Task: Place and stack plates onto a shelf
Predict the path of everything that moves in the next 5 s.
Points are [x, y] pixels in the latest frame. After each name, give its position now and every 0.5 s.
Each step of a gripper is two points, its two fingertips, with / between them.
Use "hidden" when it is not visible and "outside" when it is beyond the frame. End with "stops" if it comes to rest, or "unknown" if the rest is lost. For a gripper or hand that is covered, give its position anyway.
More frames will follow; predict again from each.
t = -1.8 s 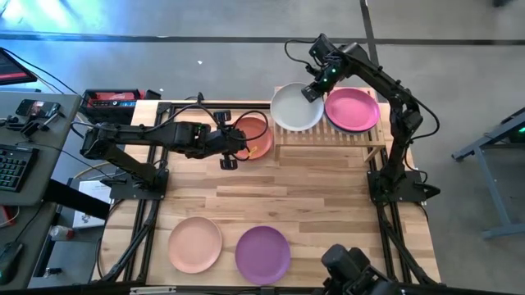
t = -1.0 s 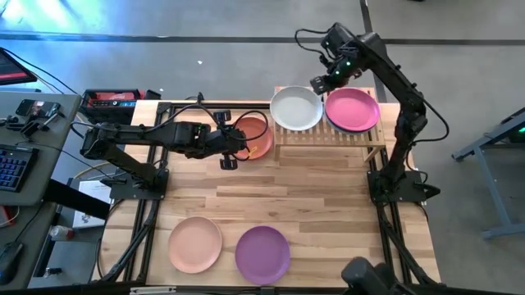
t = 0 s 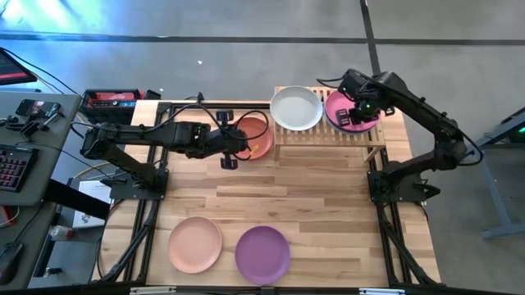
robot's left gripper: [242, 131]/[243, 137] [243, 131]/[244, 136] [243, 131]/[244, 136] [243, 131]/[244, 136] [245, 130]/[245, 136] [244, 126]/[245, 132] [243, 124]/[245, 130] [243, 124]/[245, 130] [242, 125]/[243, 131] [236, 137]/[238, 142] [236, 157]/[236, 161]
robot's right gripper: [356, 121]/[361, 120] [363, 119]/[368, 118] [370, 115]/[375, 114] [374, 113]/[379, 113] [359, 108]/[364, 107] [313, 113]/[317, 112] [305, 123]/[309, 122] [310, 127]/[314, 126] [305, 113]/[309, 112] [297, 106]/[301, 103] [305, 112]/[308, 109]

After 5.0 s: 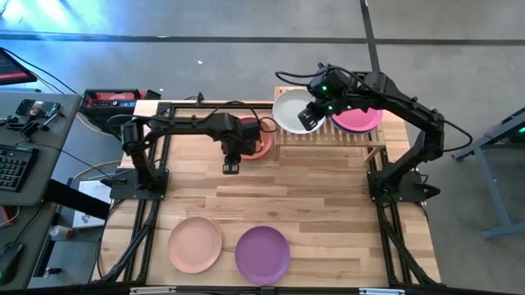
orange plate: [250, 138] [250, 138] [250, 138] [250, 138] [251, 137] [243, 132] [236, 130] [234, 126] [241, 124] [242, 132] [236, 139]
robot's left gripper: [236, 157]/[236, 161] [228, 156]/[228, 160] [232, 152]/[231, 156] [233, 151]/[232, 155] [235, 149]/[234, 153] [231, 152]/[231, 152] [226, 152]/[226, 152] [226, 148]/[226, 148] [234, 147]/[234, 147] [231, 156]/[231, 156] [225, 161]/[225, 161]
robot's right gripper: [305, 112]/[308, 109] [306, 110]/[309, 107] [306, 109]/[310, 106] [306, 109]/[310, 106] [306, 109]/[310, 106] [306, 109]/[310, 106] [306, 109]/[310, 106] [305, 105]/[309, 103] [297, 102]/[304, 98] [289, 93]/[296, 89] [273, 105]/[279, 100]

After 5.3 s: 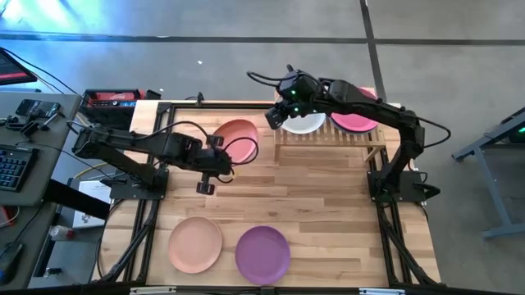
orange plate: [235, 143] [238, 149] [239, 157] [240, 157] [241, 157] [244, 158] [251, 159] [262, 148] [277, 118] [295, 97] [299, 93]
robot's left gripper: [224, 166]/[224, 167] [224, 172]/[224, 172] [220, 175]/[220, 175] [220, 173]/[220, 173] [220, 174]/[220, 174] [222, 172]/[220, 175] [221, 172]/[219, 178] [218, 165]/[217, 170] [217, 146]/[217, 151] [212, 131]/[213, 136] [210, 121]/[212, 126]
robot's right gripper: [269, 111]/[275, 107] [269, 125]/[275, 121] [265, 144]/[271, 141] [266, 151]/[272, 148] [267, 151]/[268, 151] [268, 151]/[268, 151] [277, 148]/[277, 148] [283, 136]/[283, 136] [298, 104]/[298, 104] [316, 83]/[316, 83] [318, 82]/[318, 82]

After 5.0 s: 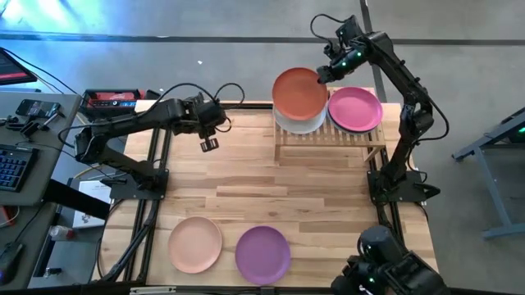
orange plate: [299, 93] [298, 104] [299, 107] stops
robot's left gripper: [210, 121]/[212, 126] [205, 119]/[208, 123] [202, 119]/[204, 124] [203, 120]/[205, 124] [203, 119]/[205, 124] [203, 120]/[205, 124] [206, 124]/[208, 129] [199, 132]/[202, 136] [197, 140]/[200, 144] [187, 158]/[188, 162] [183, 169]/[184, 173]
robot's right gripper: [318, 82]/[318, 82] [315, 90]/[315, 90] [316, 94]/[316, 94] [316, 94]/[318, 94] [316, 93]/[319, 91] [315, 92]/[318, 91] [308, 96]/[311, 94] [297, 131]/[300, 128] [294, 157]/[298, 155] [293, 184]/[299, 181] [289, 214]/[296, 212]

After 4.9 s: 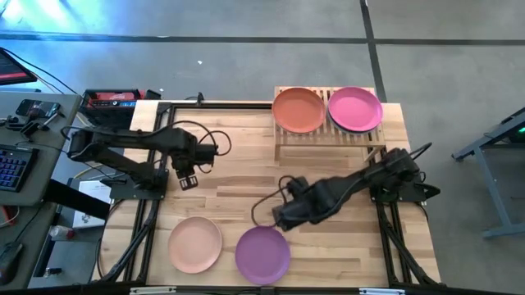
purple plate: [262, 255] [262, 255] [262, 255] [262, 255] [262, 255] [260, 248] [258, 229] [256, 210] [266, 149] [295, 99] [301, 95]
robot's left gripper: [183, 167]/[185, 172] [182, 175]/[184, 179] [185, 180]/[186, 185] [186, 181]/[187, 186] [188, 182]/[189, 187] [188, 182]/[189, 187] [188, 182]/[189, 187] [189, 179]/[190, 184] [192, 170]/[193, 175] [200, 162]/[201, 167] [203, 151]/[205, 155]
robot's right gripper: [290, 209]/[298, 207] [284, 233]/[292, 230] [284, 244]/[291, 241] [283, 245]/[290, 242] [285, 246]/[287, 245] [286, 240]/[286, 240] [282, 223]/[283, 223] [278, 204]/[278, 204] [288, 139]/[288, 139] [323, 83]/[323, 83] [331, 81]/[331, 81]

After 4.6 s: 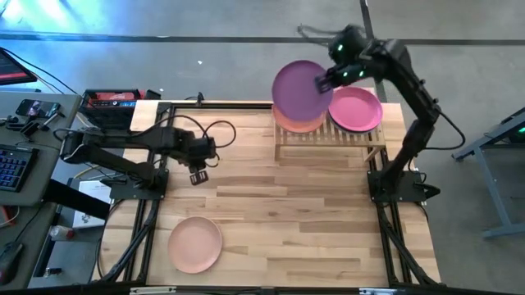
purple plate: [302, 90] [301, 97] [300, 103] [300, 105] stops
robot's left gripper: [201, 160]/[202, 165] [203, 149]/[206, 153] [202, 144]/[204, 148] [201, 142]/[203, 146] [201, 142]/[203, 146] [201, 142]/[203, 146] [201, 161]/[202, 165] [199, 182]/[200, 186] [197, 201]/[197, 206] [193, 213]/[193, 218] [192, 215]/[192, 220]
robot's right gripper: [327, 80]/[327, 80] [329, 83]/[329, 83] [320, 92]/[320, 92] [319, 94]/[319, 94] [320, 94]/[321, 94] [317, 89]/[319, 88] [305, 95]/[307, 94] [293, 124]/[295, 122] [288, 156]/[290, 153] [288, 176]/[290, 173] [288, 178]/[290, 175]

